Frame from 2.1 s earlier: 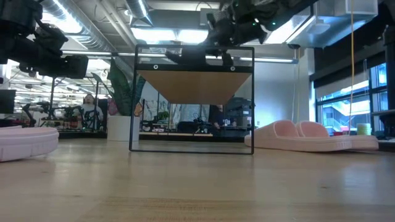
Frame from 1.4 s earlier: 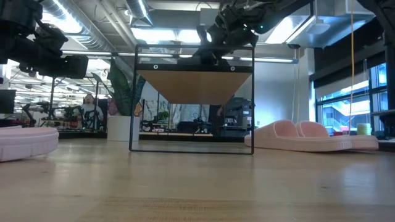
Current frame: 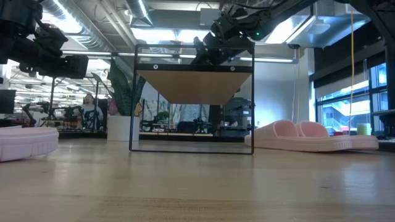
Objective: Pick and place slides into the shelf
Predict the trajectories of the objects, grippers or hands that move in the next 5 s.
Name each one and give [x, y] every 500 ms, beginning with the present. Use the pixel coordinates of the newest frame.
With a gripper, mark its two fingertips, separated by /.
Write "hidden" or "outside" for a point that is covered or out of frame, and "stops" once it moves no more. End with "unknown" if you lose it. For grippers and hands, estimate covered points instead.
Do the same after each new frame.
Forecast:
robot's right gripper: [186, 74]/[185, 72] [186, 74]/[184, 71] [186, 77]/[182, 69] [186, 76]/[182, 69] [187, 78]/[184, 71] [189, 80]/[184, 72] [189, 82]/[184, 72] [202, 71]/[196, 63] [238, 53]/[232, 54] [267, 62]/[260, 63] [281, 82]/[275, 80]

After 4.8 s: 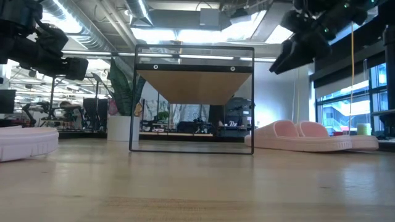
pink slide sandal: [296, 138] [296, 138] [296, 138] [296, 138] [295, 137] [293, 133] [295, 128] [295, 126] [296, 125] [293, 131] [286, 137]
robot's right gripper: [276, 73]/[271, 72] [279, 82]/[274, 81] [289, 94]/[286, 91] [292, 109]/[288, 106] [280, 134]/[276, 128] [271, 133]/[271, 133] [264, 130]/[264, 130] [261, 129]/[261, 129] [262, 128]/[261, 128] [267, 131]/[261, 128] [273, 135]/[265, 130]

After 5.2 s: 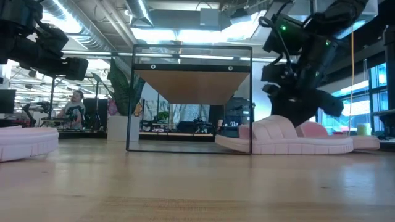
pink slide sandal: [283, 138] [283, 138] [283, 137] [283, 137] [275, 137] [255, 137] [234, 137] [222, 137] [211, 137] [201, 137] [194, 137]
robot's right gripper: [280, 135]/[272, 130] [334, 119]/[325, 119] [360, 124]/[349, 125] [356, 136]/[346, 136] [346, 143]/[337, 143] [345, 144]/[336, 143] [307, 139]/[300, 139] [281, 130]/[274, 132] [289, 133]/[282, 134] [272, 140]/[266, 140] [272, 139]/[266, 140]

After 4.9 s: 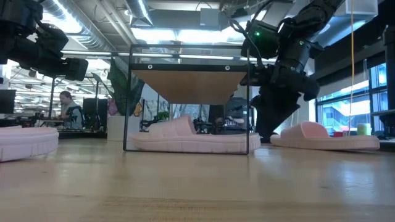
pink slide sandal: [324, 138] [324, 138] [324, 138] [321, 137] [312, 134] [296, 129] [285, 125] [287, 134] stops
robot's right gripper: [264, 136]/[258, 137] [284, 120]/[283, 117] [300, 116]/[296, 112] [307, 127]/[301, 121] [292, 128]/[291, 127] [269, 118]/[268, 118] [259, 110]/[259, 110] [259, 126]/[258, 126] [260, 128]/[256, 124] [263, 123]/[255, 112] [302, 105]/[296, 102]

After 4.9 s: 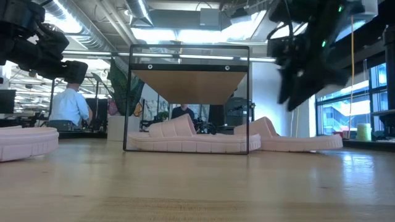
pink slide sandal: [286, 137] [286, 137] [282, 137] [280, 137] [265, 135] [240, 132] [216, 129] [203, 129] [198, 131] [195, 133] [194, 134]
black-framed wooden shelf: [188, 99] [188, 99] [188, 99] [188, 99] [188, 99] [188, 99] [188, 99] [184, 99] [178, 98] [175, 98] [174, 98]
robot's right gripper: [291, 109]/[283, 104] [321, 119]/[325, 118] [325, 145]/[330, 146] [321, 145]/[325, 146] [303, 137]/[303, 137] [273, 124]/[273, 124] [250, 132]/[250, 132] [238, 137]/[238, 137] [238, 136]/[238, 136] [236, 135]/[236, 136] [235, 134]/[236, 136]

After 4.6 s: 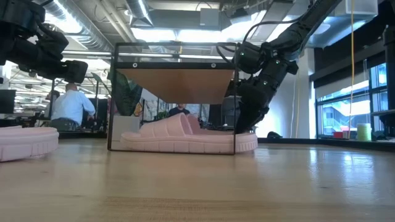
robot's left gripper: [70, 75]/[81, 78] [70, 75]/[81, 78] [70, 75]/[81, 78] [75, 76]/[86, 77] [103, 47]/[104, 43] [106, 4]/outside outside outside outside outside [12, 10]/outside
robot's right gripper: [235, 135]/[236, 135] [234, 134]/[236, 136] [235, 129]/[237, 130] [264, 113]/[267, 112] [256, 112]/[260, 110] [253, 109]/[257, 108] [253, 109]/[257, 108] [253, 110]/[256, 107] [253, 109]/[256, 107] [247, 104]/[252, 104] [242, 99]/[247, 98]

